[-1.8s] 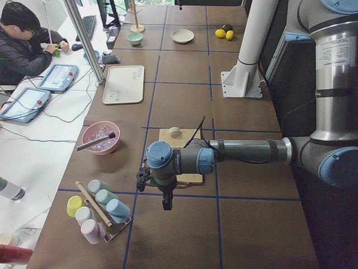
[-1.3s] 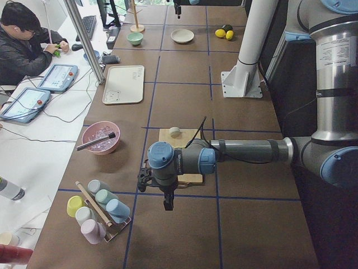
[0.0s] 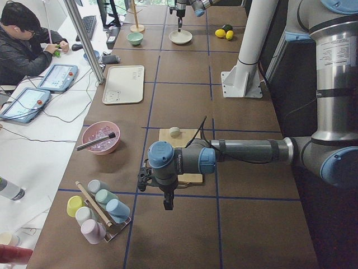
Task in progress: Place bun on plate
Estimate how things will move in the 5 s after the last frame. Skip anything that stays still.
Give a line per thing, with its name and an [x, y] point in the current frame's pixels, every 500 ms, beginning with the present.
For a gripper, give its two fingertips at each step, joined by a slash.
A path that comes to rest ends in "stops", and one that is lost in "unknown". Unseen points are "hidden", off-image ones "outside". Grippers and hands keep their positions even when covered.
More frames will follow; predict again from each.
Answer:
cream round plate: [181, 37] [177, 45] [174, 54] [173, 64] [176, 77] [178, 82] stops
robot's left gripper: [171, 206]/[173, 186] [171, 206]/[173, 186] [171, 206]/[173, 186] [172, 207]/[173, 187] [172, 207]/[173, 187] [172, 207]/[173, 186] [171, 207]/[173, 186] [171, 206]/[173, 186] [172, 207]/[173, 186] [170, 204]/[172, 184] [150, 186]/[157, 168]
robot's right gripper: [180, 32]/[180, 31] [177, 32]/[177, 32] [173, 40]/[173, 40] [175, 58]/[175, 58] [180, 71]/[180, 71] [180, 74]/[181, 71] [173, 60]/[175, 54] [168, 42]/[168, 35] [172, 18]/[169, 12] [183, 5]/outside [186, 3]/outside

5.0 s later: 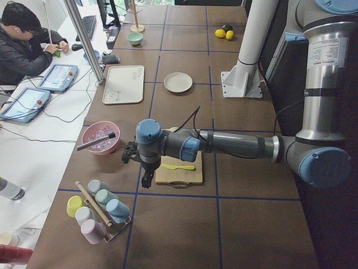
white bun: [175, 132] hidden hidden hidden [175, 131] [174, 120] [174, 109] [174, 98] [176, 93] [178, 89] [181, 84]
robot's left gripper: [150, 186]/[156, 168] [143, 164]/[151, 148] [158, 148]/[162, 134] [167, 139]/[168, 126] [173, 138]/[173, 126] [174, 135]/[174, 132] [172, 116]/[171, 114] [176, 91]/[175, 89] [178, 84]/[177, 82] [181, 85]/[178, 80] [179, 87]/[178, 78]

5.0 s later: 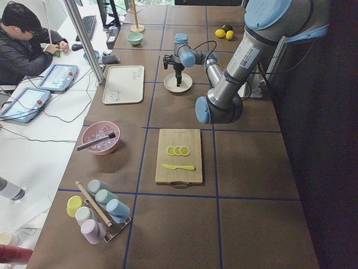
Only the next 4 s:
robot's left gripper: [179, 87]/[178, 78] [170, 104]/[173, 94] [150, 144]/[159, 131] [143, 184]/[152, 167] [150, 204]/[158, 184] [153, 208]/[160, 188] [157, 211]/[164, 190] stops

